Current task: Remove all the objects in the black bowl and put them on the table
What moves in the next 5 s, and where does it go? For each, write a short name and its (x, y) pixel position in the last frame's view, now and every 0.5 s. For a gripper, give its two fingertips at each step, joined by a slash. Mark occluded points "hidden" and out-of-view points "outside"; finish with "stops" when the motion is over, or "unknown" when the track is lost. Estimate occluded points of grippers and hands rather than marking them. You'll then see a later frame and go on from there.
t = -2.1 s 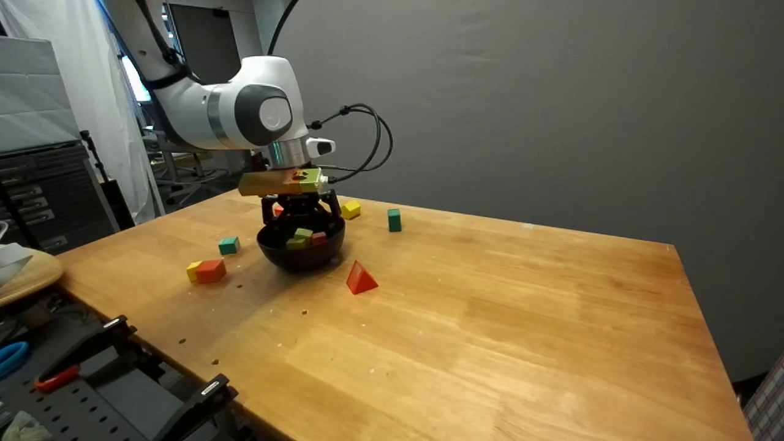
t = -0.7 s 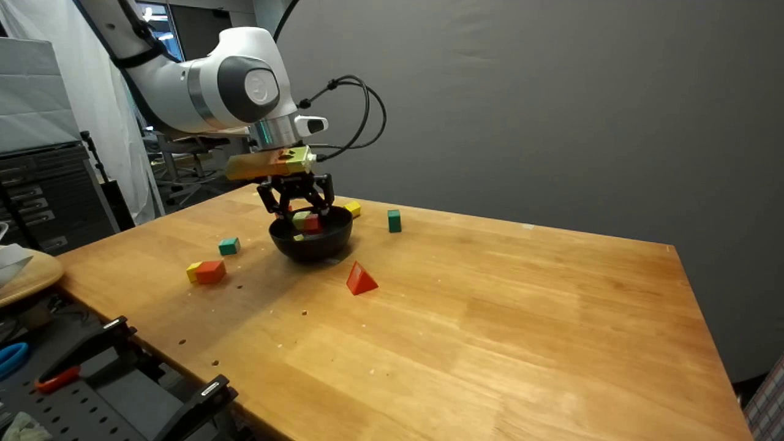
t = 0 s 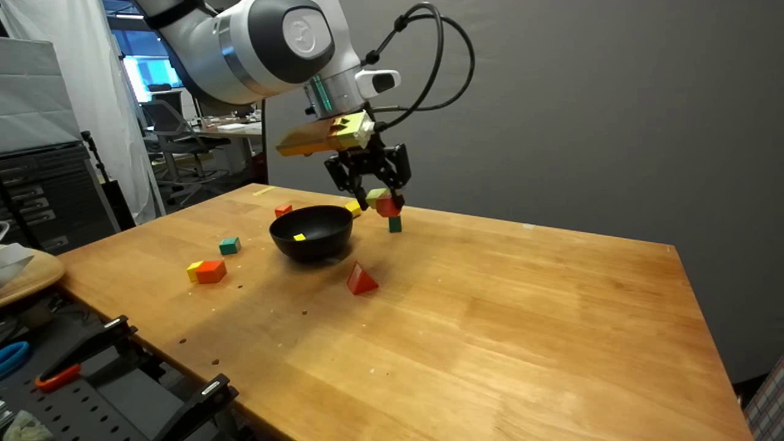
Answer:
red hexagonal block: (388, 206) (411, 234) (442, 275) (463, 303) stops
pale yellow-green cube: (377, 198) (400, 226) (389, 249) (380, 263) stops
gripper: (397, 206)/(366, 208) (425, 237)/(394, 236) (412, 257)/(376, 251) (395, 238)/(358, 232) (336, 195)/(299, 190) (324, 208)/(288, 202) (320, 221)/(288, 211) (318, 245)/(286, 233) (305, 246)/(274, 235) (296, 257)/(280, 250) (294, 257)/(291, 256)

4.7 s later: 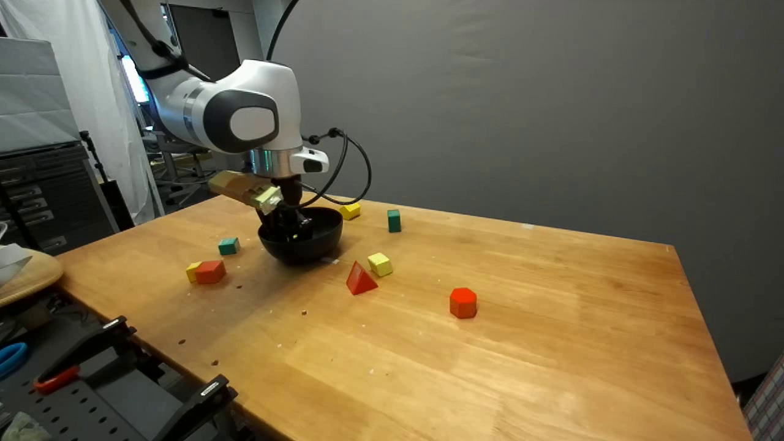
gripper: (293, 257)/(285, 254) (301, 253)/(298, 252) (319, 241)/(300, 237) (321, 246)/(288, 241) (331, 248)/(296, 247) (326, 251)/(291, 252) (324, 248)/(289, 250) (309, 246)/(285, 247) (294, 232)/(291, 232) (290, 229)/(274, 225) (304, 246)/(271, 237)

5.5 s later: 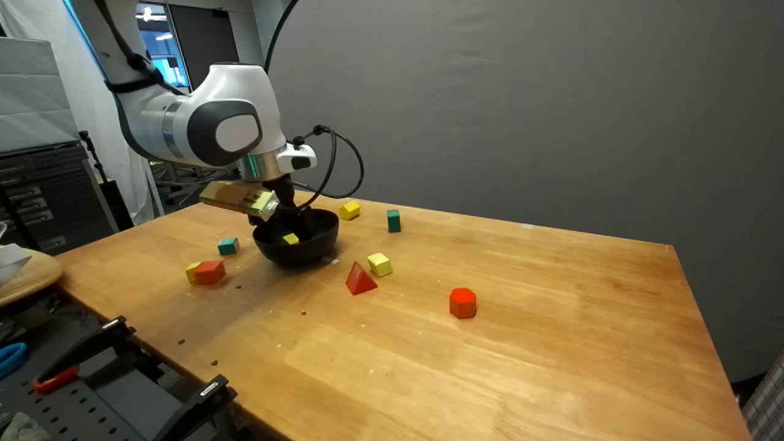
small red block: hidden hidden hidden hidden hidden (265, 270) (255, 294) stops
gripper: (307, 251)/(274, 242) (309, 257)/(283, 253) (303, 255)/(291, 254) (315, 245)/(302, 244) (275, 247)/(262, 244) (273, 279)/(259, 272) (284, 269)/(251, 256) (300, 223)/(264, 216) (306, 227)/(271, 220) (310, 232)/(277, 224) (313, 249)/(282, 237)

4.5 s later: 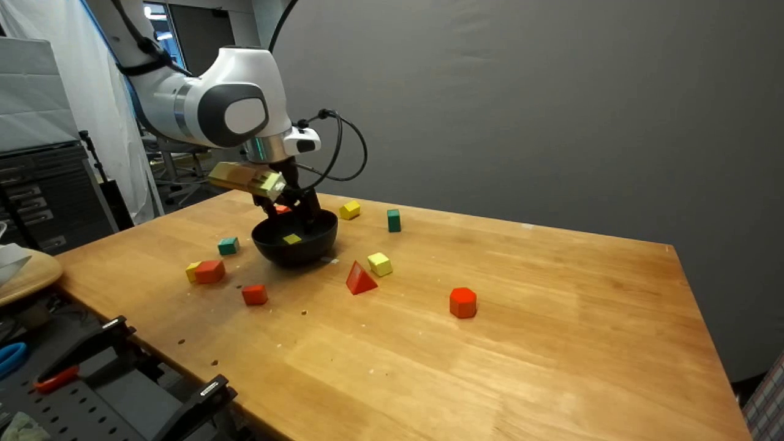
small yellow block: (293, 241) (290, 240) (295, 240) (302, 240) (308, 241) (310, 243) (310, 243) (310, 243) hidden hidden (314, 224)
gripper: (310, 231)/(277, 223) (312, 248)/(282, 237) (320, 252)/(290, 239) (320, 252)/(300, 244) (318, 250)/(302, 244) (331, 222)/(312, 222) (331, 198)/(305, 199) (328, 216)/(292, 216) (332, 236)/(297, 236) (328, 245)/(307, 244) (328, 231)/(312, 233)

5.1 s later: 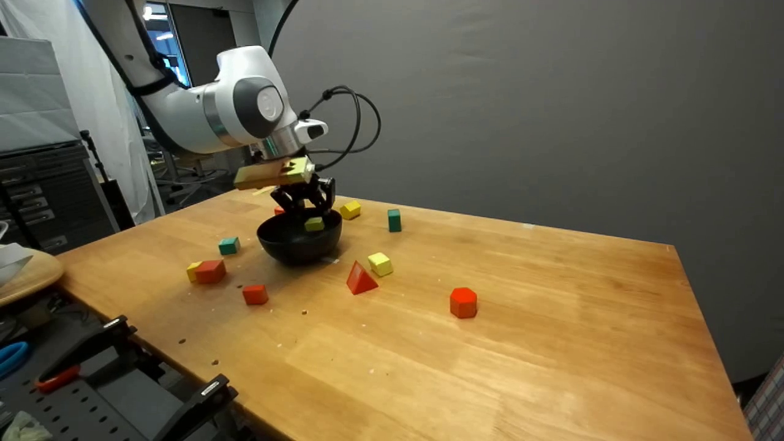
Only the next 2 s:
small yellow block: (314, 224) (269, 168) (253, 195) (261, 221) (261, 221)
gripper: (328, 224)/(311, 226) (281, 163)/(266, 169) (260, 195)/(245, 200) (274, 203)/(249, 211) (248, 164)/(210, 175)

